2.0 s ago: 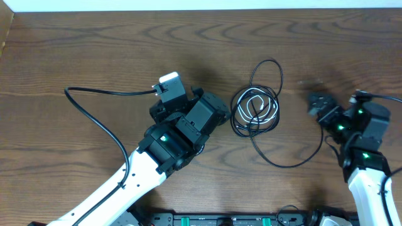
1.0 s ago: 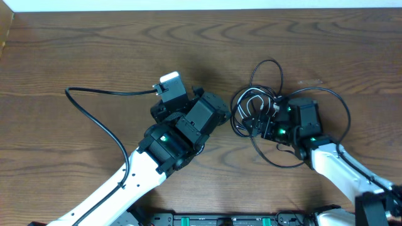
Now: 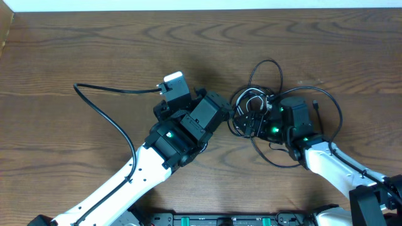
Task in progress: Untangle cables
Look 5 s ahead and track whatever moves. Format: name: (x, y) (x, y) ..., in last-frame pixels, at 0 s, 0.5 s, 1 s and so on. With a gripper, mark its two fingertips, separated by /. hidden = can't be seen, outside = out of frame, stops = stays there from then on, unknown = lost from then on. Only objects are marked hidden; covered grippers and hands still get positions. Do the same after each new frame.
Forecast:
white cable: (256, 107) (256, 107) (261, 94) (267, 81) (265, 83) (253, 108) (248, 116) (250, 112) (253, 113) (254, 109) (251, 108)
black cable: (273, 124) (271, 124) (268, 109) (266, 94) (262, 91) (256, 107) (254, 112) (254, 110) (256, 110) stops
black USB cable: (252, 105) (252, 105) (256, 96) (259, 87) (256, 91) (244, 114) (240, 122) (241, 119) (242, 121) (242, 119) (241, 117)
robot's left gripper: (166, 101)/(195, 90) (166, 101)/(195, 90) (166, 101)/(195, 90) (166, 101)/(195, 90) (171, 100)/(200, 88) (181, 96)/(210, 88) (205, 100)/(233, 117) (217, 101)/(241, 124) (222, 101)/(241, 119) (224, 98)/(243, 116) (236, 101)/(237, 102)
robot's right gripper: (235, 120)/(252, 127) (237, 126)/(239, 127) (242, 107)/(242, 107) (276, 55)/(276, 55) (281, 46)/(281, 46) (276, 76)/(276, 76) (278, 73)/(278, 73) (279, 73)/(279, 73) (279, 74)/(279, 74) (285, 72)/(285, 72) (285, 74)/(285, 74)

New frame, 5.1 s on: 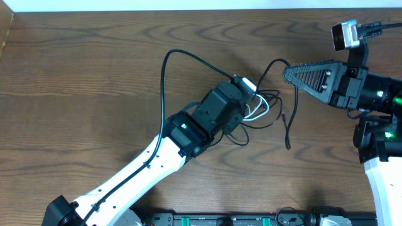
white cable: (250, 107) (228, 98) (206, 89) (195, 81) (227, 75) (233, 74) stops
black cable: (258, 108) (249, 100) (240, 91) (235, 87) (249, 96) (249, 100) (246, 104) stops
black USB cable: (241, 117) (222, 111) (204, 105) (195, 99) (219, 92) (224, 91) stops
robot's left gripper: (233, 99)/(234, 100) (183, 73)/(184, 73) (162, 68)/(163, 68) (159, 63)/(161, 63) (148, 66)/(149, 66) (152, 67)/(154, 67) (156, 68)/(157, 67) (158, 68)/(160, 68) (154, 73)/(175, 70) (153, 77)/(181, 75) (153, 77)/(182, 75)
robot's right gripper: (285, 75)/(285, 75) (283, 80)/(283, 80) (276, 68)/(276, 68) (283, 47)/(283, 47) (341, 41)/(339, 45) (342, 34)/(332, 49) (328, 23)/(324, 44) (294, 61)/(312, 76) (256, 78)/(280, 81) (236, 96)/(263, 94) (237, 101)/(259, 99)

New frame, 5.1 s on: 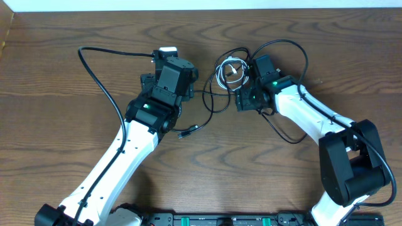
white cable: (232, 74) (232, 74) (236, 76) (264, 88) (256, 89) (239, 103) (233, 105) (225, 100) (202, 90) (175, 80) (173, 83)
black cable: (245, 104) (245, 105) (241, 103) (254, 116) (250, 117) (238, 125) (235, 126) (232, 128) (230, 123) (230, 114) (242, 114)
black USB cable: (224, 90) (224, 90) (225, 90) (250, 102) (243, 104) (222, 115) (217, 116) (215, 114) (201, 105) (183, 94) (180, 93)
robot's left gripper: (153, 77)/(182, 75) (153, 78)/(181, 76) (153, 78)/(181, 76) (155, 79)/(183, 77) (192, 81)/(217, 87) (210, 79)/(229, 97) (211, 80)/(228, 100) (218, 87)/(219, 88) (192, 75)/(193, 76) (156, 72)/(158, 72) (155, 73)/(157, 73)
robot's right gripper: (237, 101)/(257, 100) (247, 101)/(247, 101) (259, 78)/(259, 78) (280, 70)/(280, 70) (271, 76)/(271, 76) (254, 87)/(254, 87) (245, 91)/(245, 91) (240, 95)/(240, 95) (244, 95)/(244, 95) (271, 88)/(271, 88) (317, 81)/(317, 81)

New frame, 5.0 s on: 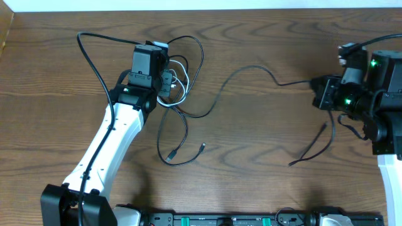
white cable: (173, 83) (168, 88) (169, 90) (176, 93) (186, 99) stops
black cable: (242, 114) (250, 126) (250, 134) (252, 139) (256, 139) stops
black USB cable: (180, 93) (179, 96) (179, 97) (184, 100) (191, 107) (194, 113) stops
robot's left gripper: (155, 73)/(157, 73) (155, 73)/(157, 73) (157, 74)/(159, 74) (174, 77)/(176, 77) (199, 82)/(200, 83) (213, 86)/(214, 86) (165, 87)/(185, 90) (139, 93)/(166, 91) (129, 101)/(156, 97) stops
robot's right gripper: (317, 81)/(317, 81) (340, 79)/(379, 91) (307, 78)/(341, 88) (279, 78)/(310, 80) (255, 91)/(280, 83) (237, 99)/(253, 84) (230, 95)/(250, 77) (209, 95)/(228, 81) (191, 98)/(206, 86) (198, 94)/(210, 87) (203, 96)/(208, 93)

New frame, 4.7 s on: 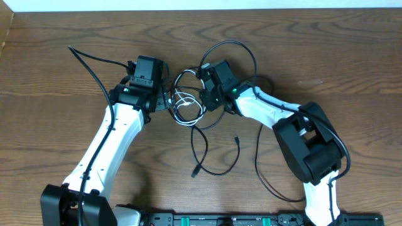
white cable: (188, 99) (188, 99) (192, 98) (221, 83) (221, 80) (213, 82) stops
black USB cable: (194, 112) (194, 112) (195, 112) (214, 117) (216, 114) (215, 111) stops
robot's right gripper: (201, 97)/(209, 92) (205, 95)/(205, 95) (211, 86)/(211, 86) (223, 52)/(223, 52) (245, 37)/(245, 37) (256, 30)/(256, 30) (231, 60)/(250, 52) (217, 76)/(245, 76) (212, 76)/(233, 80) (213, 83)/(229, 90) (215, 87)/(226, 91)

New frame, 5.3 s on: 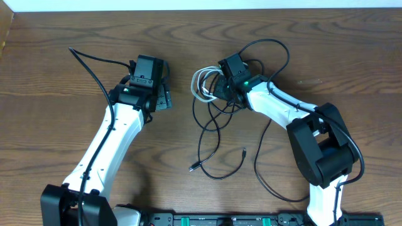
white cable: (209, 83) (223, 77) (237, 71) (250, 65) (262, 62) (296, 66) (318, 74) (312, 76) (308, 78) stops
black USB cable: (215, 111) (221, 110) (226, 110) (231, 109) (231, 109) (234, 109) stops
robot's left gripper: (133, 100)/(160, 96) (133, 100)/(160, 96) (133, 100)/(160, 96) (133, 100)/(160, 96) (133, 100)/(160, 96) (133, 100)/(160, 96) (133, 100)/(160, 96) (135, 97)/(162, 92) (170, 102)/(195, 99) (208, 114)/(233, 118) (228, 115)/(255, 119)
robot's right gripper: (221, 90)/(221, 90) (226, 85)/(226, 85) (245, 48)/(245, 48) (262, 37)/(262, 37) (272, 36)/(272, 36) (332, 29)/(332, 29) (360, 44)/(360, 44) (349, 49)/(349, 49) (346, 49)/(346, 49) stops

